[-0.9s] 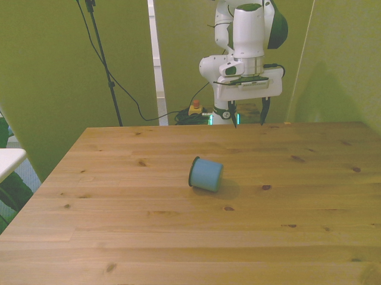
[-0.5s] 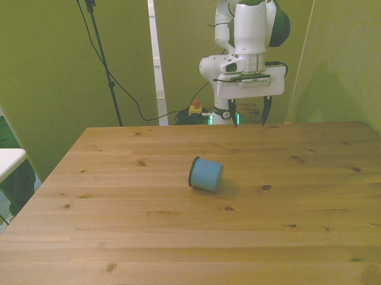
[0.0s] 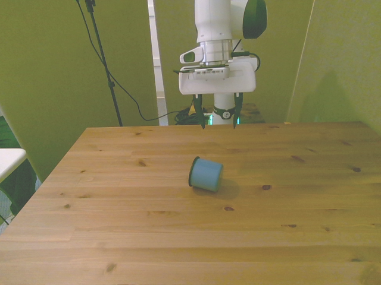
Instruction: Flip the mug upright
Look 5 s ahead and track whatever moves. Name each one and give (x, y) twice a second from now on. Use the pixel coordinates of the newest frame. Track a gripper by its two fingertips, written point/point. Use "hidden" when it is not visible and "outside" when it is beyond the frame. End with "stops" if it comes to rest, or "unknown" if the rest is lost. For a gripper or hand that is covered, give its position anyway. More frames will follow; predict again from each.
blue enamel mug: (206, 175) (206, 175) (206, 175) (206, 175) (206, 175) (206, 175) (206, 175) (206, 175) (207, 175) (211, 176) (220, 178)
gripper: (205, 124)/(233, 124) (185, 126)/(211, 124) (165, 137)/(190, 134) (167, 152)/(190, 148) (183, 165)/(206, 158) (190, 169)/(213, 162) (203, 173)/(225, 161) (208, 173)/(229, 159) (212, 172)/(233, 157) (215, 173)/(232, 160) (218, 172)/(228, 164)

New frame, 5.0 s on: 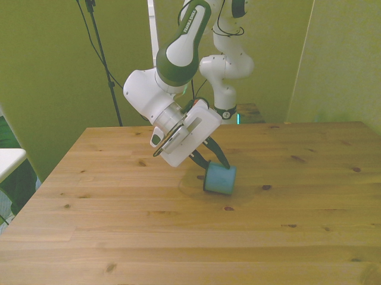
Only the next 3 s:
blue enamel mug: (220, 178) (211, 177) (201, 171) (195, 171) (193, 178) (190, 181) (189, 182)
gripper: (218, 172)/(228, 164) (219, 168)/(221, 166) (210, 161)/(210, 161) (207, 165)/(207, 165) (207, 176)/(207, 176) (204, 182)/(204, 182) (202, 178)/(207, 179)

